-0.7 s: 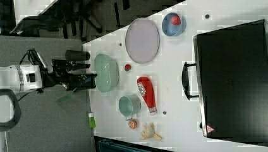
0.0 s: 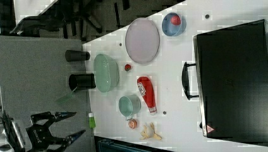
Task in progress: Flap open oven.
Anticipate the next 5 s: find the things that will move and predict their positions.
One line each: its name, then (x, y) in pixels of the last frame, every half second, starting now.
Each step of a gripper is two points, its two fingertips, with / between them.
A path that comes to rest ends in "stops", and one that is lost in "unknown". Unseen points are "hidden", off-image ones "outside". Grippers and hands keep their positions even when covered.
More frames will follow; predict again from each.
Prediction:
oven door with black handle: (197, 80) (197, 80) (197, 80) (197, 80) (197, 80) (197, 80) (196, 80) (193, 80) (192, 79) (190, 79) (188, 79)
black two-finger gripper: (76, 113)/(85, 131) (100, 109)/(106, 119) (129, 102)/(131, 106) (170, 85)/(172, 88) (181, 85)/(183, 87) (191, 85)/(192, 87) (194, 84)/(195, 86) (188, 83)/(189, 84) (185, 83)/(186, 84) (182, 83)/(184, 84) (175, 82)/(177, 84)

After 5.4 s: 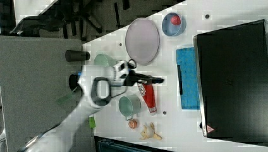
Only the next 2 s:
black two-finger gripper: (162, 79)/(164, 81) (100, 77)/(102, 80) (87, 78)/(89, 81) (92, 80)/(94, 84) (94, 81)/(97, 86)

